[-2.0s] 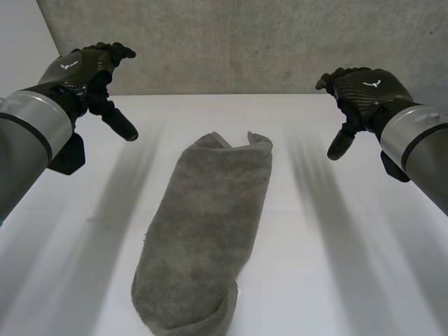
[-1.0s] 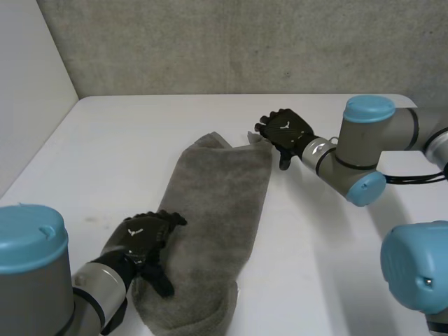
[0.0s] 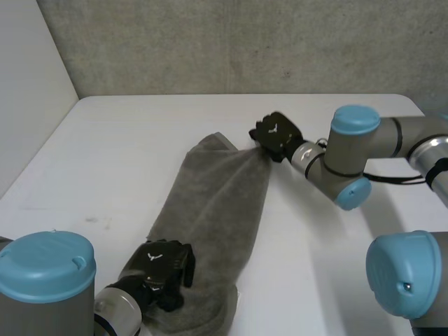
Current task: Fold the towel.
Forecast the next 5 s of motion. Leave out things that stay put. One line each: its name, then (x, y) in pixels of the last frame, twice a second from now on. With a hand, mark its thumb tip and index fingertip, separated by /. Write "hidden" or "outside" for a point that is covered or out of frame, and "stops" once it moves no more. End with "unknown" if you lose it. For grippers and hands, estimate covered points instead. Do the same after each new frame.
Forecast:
gray towel: (204, 234) (207, 217) (191, 211) (201, 192) (258, 198) (300, 207) (305, 207) (304, 207) (255, 220) (243, 195) (230, 169)
left robot hand: (179, 302)/(188, 285) (149, 218)/(157, 204) (123, 192)/(131, 181) (116, 169)/(124, 159) (166, 210)/(181, 170) (220, 245)/(237, 196) (259, 248)/(270, 231) (230, 195)/(239, 180) (153, 201)/(162, 191) (131, 149)/(140, 139) (109, 97)/(118, 86)
right robot hand: (272, 157)/(254, 139) (332, 112)/(320, 100) (268, 191)/(246, 158) (277, 134)/(264, 115) (302, 132)/(291, 121) (323, 144)/(311, 136) (338, 144)/(325, 135) (348, 142)/(334, 134) (343, 184)/(327, 174) (339, 142)/(325, 131) (336, 101)/(323, 87)

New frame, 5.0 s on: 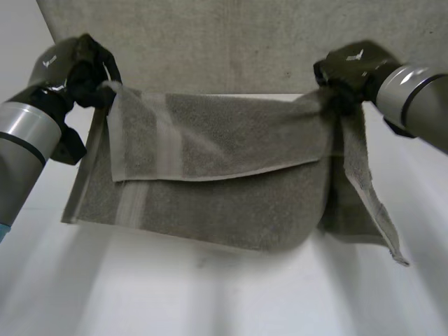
gray towel: (230, 169) (245, 207) (249, 215) (249, 215) (250, 213) (254, 209) (263, 201) (287, 182) (275, 190) (272, 197) (264, 204)
left robot hand: (109, 97)/(118, 86) (131, 164)/(132, 114) (138, 189)/(143, 133) (140, 204)/(153, 149) (145, 215)/(162, 161) (152, 225)/(171, 169) (165, 231)/(185, 173) (204, 220)/(216, 161) (238, 208)/(236, 165) (205, 190)/(209, 172) (153, 212)/(168, 172)
right robot hand: (336, 101)/(323, 87) (327, 161)/(304, 120) (337, 213)/(313, 159) (351, 262)/(328, 201) (365, 251)/(344, 198) (378, 199)/(361, 165) (384, 138)/(370, 119) (364, 59)/(348, 38) (353, 69)/(336, 48) (352, 90)/(336, 70) (356, 113)/(342, 93)

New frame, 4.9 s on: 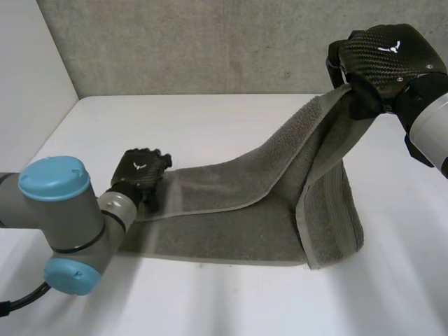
gray towel: (266, 203) (256, 210) (256, 209) (256, 209) (248, 200) (250, 206) (233, 105) (221, 91) (223, 159) (225, 159) (246, 139)
left robot hand: (155, 209)/(169, 165) (148, 223)/(162, 200) (154, 212)/(164, 194) (160, 205)/(168, 191) (135, 153)/(144, 142) (94, 168)/(102, 159) outside (106, 162)/(113, 153) (102, 176)/(109, 166) (99, 184)/(107, 175) (68, 125)/(76, 115)
right robot hand: (354, 106)/(339, 85) (364, 139)/(354, 123) (358, 145)/(349, 129) (354, 150)/(344, 135) (371, 125)/(359, 110) (409, 167)/(392, 151) outside (337, 172)/(321, 153) (343, 194)/(329, 168) (352, 194)/(340, 174) outside

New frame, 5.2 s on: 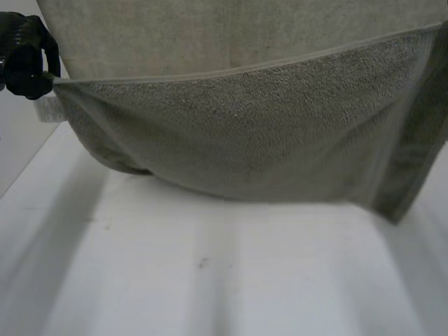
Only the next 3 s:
gray towel: (260, 126) (262, 160) (218, 62) (231, 162) (245, 196) stops
left robot hand: (48, 86)/(55, 76) (99, 83)/(107, 76) (65, 33)/(73, 22) (94, 207)/(103, 198) (62, 190)/(72, 181) (94, 174)/(103, 165) (114, 164)/(121, 156)
right robot hand: outside (395, 66)/(384, 53) (378, 60)/(367, 41) (372, 184)/(358, 171) (426, 176)/(413, 165) (390, 167)/(379, 155) (368, 162)/(359, 149)

